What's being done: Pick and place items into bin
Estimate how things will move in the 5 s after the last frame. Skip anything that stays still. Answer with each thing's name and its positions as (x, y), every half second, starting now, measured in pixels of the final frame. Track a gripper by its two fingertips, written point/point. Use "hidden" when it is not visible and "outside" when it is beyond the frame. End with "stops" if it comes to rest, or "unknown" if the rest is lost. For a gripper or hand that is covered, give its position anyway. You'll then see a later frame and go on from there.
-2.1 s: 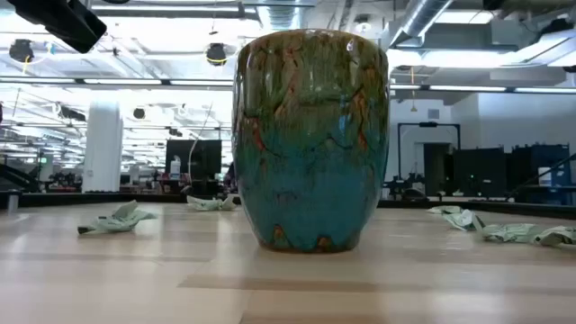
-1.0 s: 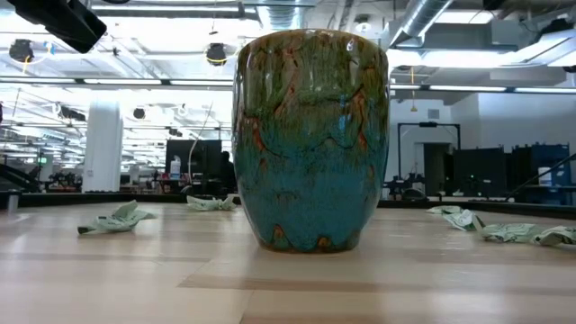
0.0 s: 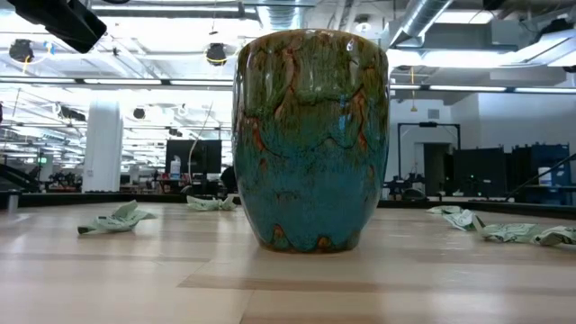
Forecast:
robot's left gripper: (95, 41)/(95, 41) (107, 51)/(107, 51) (112, 52)/(112, 52) outside outside (158, 5)/(158, 5) (158, 9)/(158, 9) (158, 9)/(158, 9) (158, 9)/(158, 9) (155, 14)/(155, 14) (167, 27)/(167, 27)
robot's right gripper: outside outside outside outside (471, 67)/(473, 73) outside outside outside outside outside outside

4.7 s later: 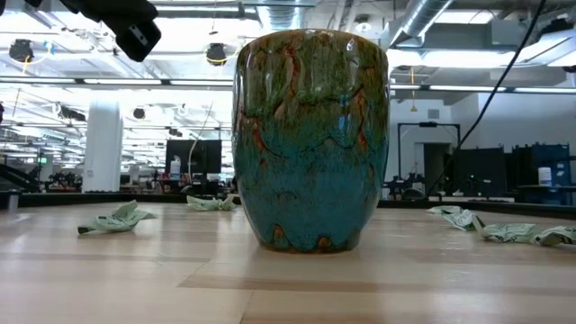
robot's left gripper: (155, 14)/(155, 14) (175, 43)/(175, 43) (173, 53)/(173, 53) (171, 56)/(171, 56) (171, 56)/(171, 56) (171, 56)/(171, 56) (171, 56)/(171, 56) (171, 56)/(171, 56) (171, 56)/(171, 56) stops
robot's right gripper: outside outside (350, 69)/(350, 69) (294, 110)/(294, 110) (285, 144)/(286, 146) (283, 140)/(287, 145) (285, 139)/(290, 148) (277, 139)/(282, 142) (348, 109)/(350, 117) (499, 64)/(504, 77) outside

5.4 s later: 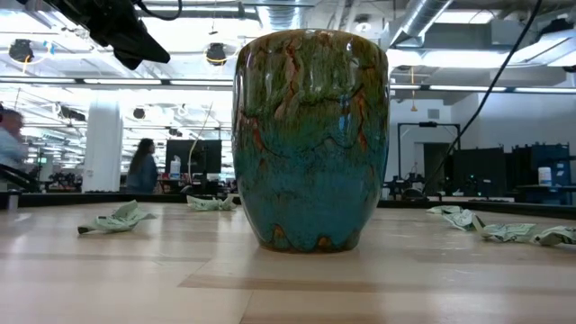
robot's right gripper: outside outside outside outside outside (413, 77)/(413, 77) (299, 61)/(299, 61) (279, 116)/(279, 116) (278, 146)/(279, 147) (292, 137)/(295, 140) (355, 83)/(357, 88)

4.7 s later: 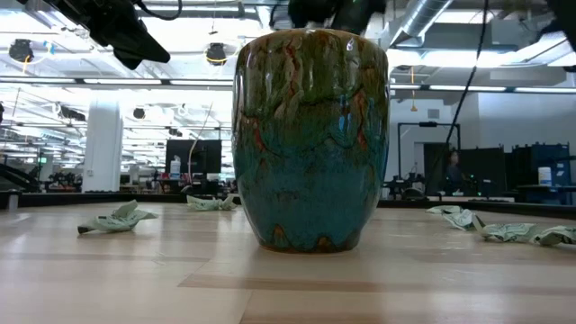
crumpled green paper scrap: (463, 220) (463, 220) (463, 220) (464, 220) (465, 220) (464, 214) (450, 189) (433, 160) hidden hidden hidden
robot's right gripper: (317, 114)/(319, 118) (387, 97)/(390, 102) (453, 134)/(454, 140) (458, 173)/(460, 182) (472, 227)/(471, 225) (460, 225)/(462, 224) (452, 220)/(452, 220) (377, 120)/(377, 119) (288, 71)/(288, 71) (273, 140)/(273, 140) (277, 152)/(279, 153)

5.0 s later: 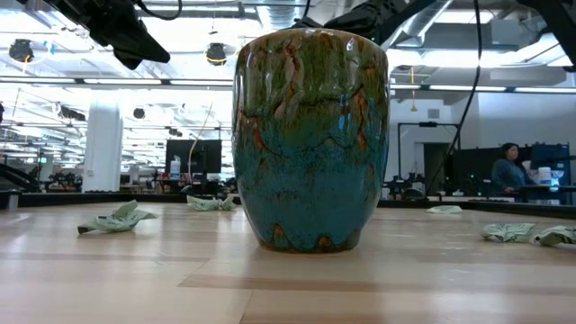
crumpled green paper scrap: (508, 232) (508, 232) (508, 232) (508, 232) (508, 232) (508, 232) (503, 231) (478, 227) stops
robot's left gripper: (168, 60)/(168, 60) (168, 60)/(168, 60) (168, 60)/(168, 60) (166, 63)/(166, 63) (166, 63)/(166, 63) (166, 63)/(166, 63) (166, 63)/(166, 63) (163, 67)/(163, 67) stops
robot's right gripper: (277, 152)/(279, 153) (314, 124)/(316, 127) (417, 101)/(419, 106) (494, 129)/(490, 137) (522, 209)/(510, 211) (509, 216)/(501, 213) (499, 220)/(493, 217) (509, 242)/(502, 236) (515, 231)/(510, 229) (482, 196)/(480, 196) (476, 211)/(476, 209)

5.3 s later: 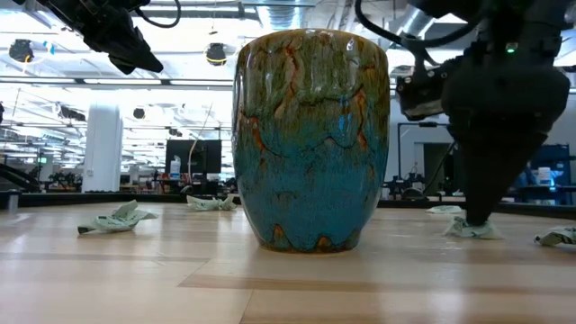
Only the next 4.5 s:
crumpled green paper scrap: (473, 228) (473, 229) (473, 231) (461, 211) (449, 190) (436, 171) hidden hidden hidden hidden
robot's right gripper: (476, 221)/(477, 218) (467, 218)/(468, 218) (468, 228)/(470, 230) (473, 233)/(473, 233) (462, 227)/(462, 227) (393, 125)/(393, 125) (297, 108)/(297, 108) (292, 113)/(293, 113) (290, 113)/(291, 113) (285, 136)/(285, 136)

